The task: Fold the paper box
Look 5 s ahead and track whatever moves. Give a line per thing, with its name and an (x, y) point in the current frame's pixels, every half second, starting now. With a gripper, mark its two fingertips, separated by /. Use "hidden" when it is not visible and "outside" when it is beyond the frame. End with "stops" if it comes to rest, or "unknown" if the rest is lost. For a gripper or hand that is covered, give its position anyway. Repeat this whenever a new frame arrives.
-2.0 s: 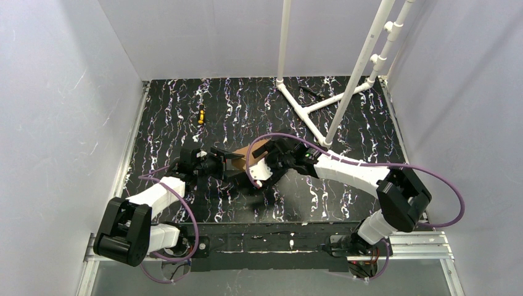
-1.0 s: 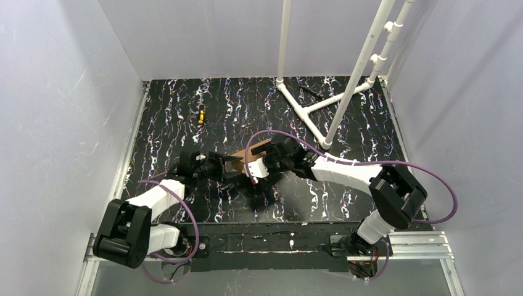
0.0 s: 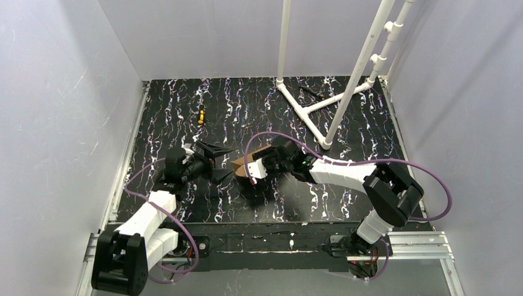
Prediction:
brown cardboard box: (257, 164) (263, 169) (267, 172) (268, 171) (269, 170) (269, 169) stops
robot's left gripper: (232, 169)/(232, 149) (215, 167)/(227, 156) (218, 178)/(231, 171) (223, 174)/(236, 167) (228, 176)/(242, 173) (237, 175)/(250, 172) (242, 169)/(249, 166) (242, 167)/(250, 165) (222, 160)/(235, 154) (223, 154)/(228, 148) (238, 172)/(246, 166)
robot's right gripper: (261, 169)/(257, 155) (264, 175)/(261, 160) (267, 183)/(266, 166) (269, 181)/(269, 163) (270, 176)/(270, 158) (269, 176)/(269, 159) (269, 175)/(270, 159) (272, 169)/(274, 154) stops

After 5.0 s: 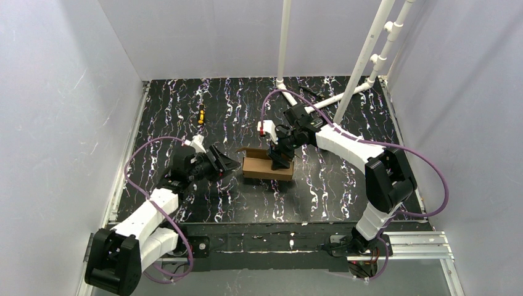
brown cardboard box: (268, 165) (268, 165) (269, 167) (270, 168) (270, 168) (262, 157) (242, 152) stops
robot's left gripper: (232, 170)/(239, 163) (241, 170)/(248, 165) (244, 167)/(249, 163) (235, 162)/(242, 158) (228, 158)/(233, 155) (217, 163)/(225, 157) (219, 175)/(227, 166) (221, 161)/(231, 152) (219, 161)/(231, 153) (218, 158)/(231, 153) (217, 149)/(230, 143)
robot's right gripper: (272, 168)/(273, 153) (271, 169)/(273, 153) (269, 175)/(270, 158) (273, 174)/(274, 161) (273, 174)/(274, 161) (263, 158)/(268, 151) (241, 153)/(248, 155) (241, 153)/(252, 155) (249, 152)/(261, 150) (261, 147)/(272, 137) (264, 156)/(265, 155)

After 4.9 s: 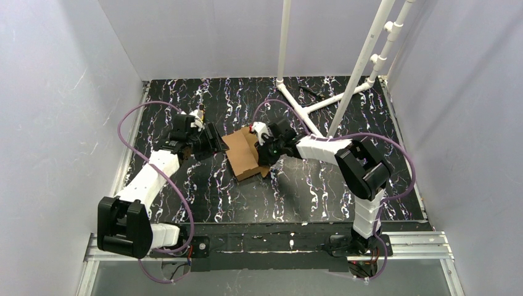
brown cardboard box: (246, 154) (240, 159) (242, 158) (242, 158) (242, 158) (237, 160) (231, 163) stops
robot's left gripper: (214, 153)/(228, 148) (216, 156)/(228, 152) (215, 149)/(235, 146) (215, 149)/(233, 143) (218, 153)/(231, 151) (209, 155)/(218, 153) (204, 143)/(222, 139) (215, 149)/(234, 155) (218, 153)/(234, 159) stops
robot's right gripper: (259, 164)/(259, 164) (253, 177)/(253, 176) (260, 152)/(266, 135) (262, 156)/(268, 145) (256, 154)/(256, 154) (241, 175)/(241, 175) (261, 150)/(263, 146) (260, 155)/(264, 147) (259, 155)/(264, 149) (251, 145)/(256, 140) (249, 144)/(251, 142)

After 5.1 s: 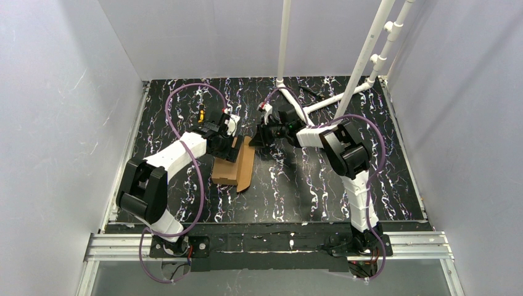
brown cardboard box: (233, 163) (233, 166) (233, 169) (233, 171) stops
robot's right gripper: (249, 144)/(251, 141) (252, 147)/(252, 147) (253, 152)/(253, 152) (256, 156)/(256, 156) (255, 156)/(255, 156) (254, 157)/(254, 157) stops

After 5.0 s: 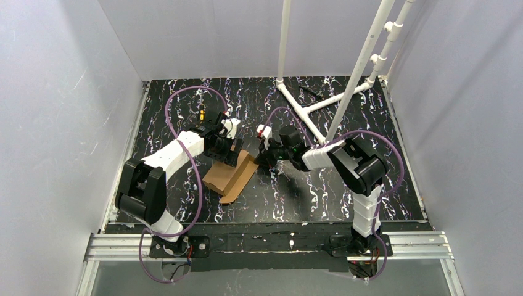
brown cardboard box: (230, 173) (230, 173) (230, 173) (230, 173) (231, 173) (233, 173) (233, 173) (233, 173) (234, 171) (235, 168) (237, 165)
robot's left gripper: (221, 159)/(236, 166) (220, 159)/(235, 166) (221, 159)/(236, 166) (221, 159)/(236, 165) (224, 159)/(240, 163) (225, 159)/(241, 160) (219, 152)/(236, 153) (202, 176)/(219, 170) (206, 181)/(218, 172) (215, 177)/(224, 170) (222, 178)/(230, 172)
robot's right gripper: (254, 161)/(254, 161) (252, 159)/(252, 159) (252, 160)/(252, 160) (251, 158)/(251, 158) (250, 156)/(250, 156) (249, 155)/(250, 151) (252, 147)/(254, 142) (261, 195)/(254, 183) (252, 212)/(245, 202) (250, 169)/(250, 169) (245, 159)/(245, 159)

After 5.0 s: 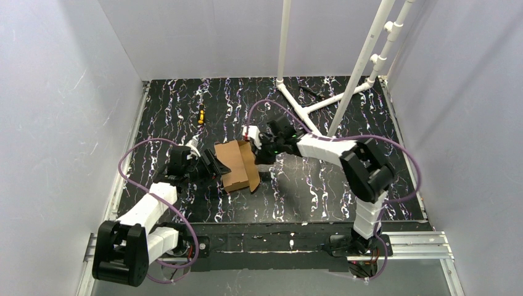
robot's right gripper: (255, 163)/(255, 162) (263, 191)/(256, 180) (257, 192)/(251, 183) (255, 191)/(252, 185) (252, 187)/(251, 185) stops

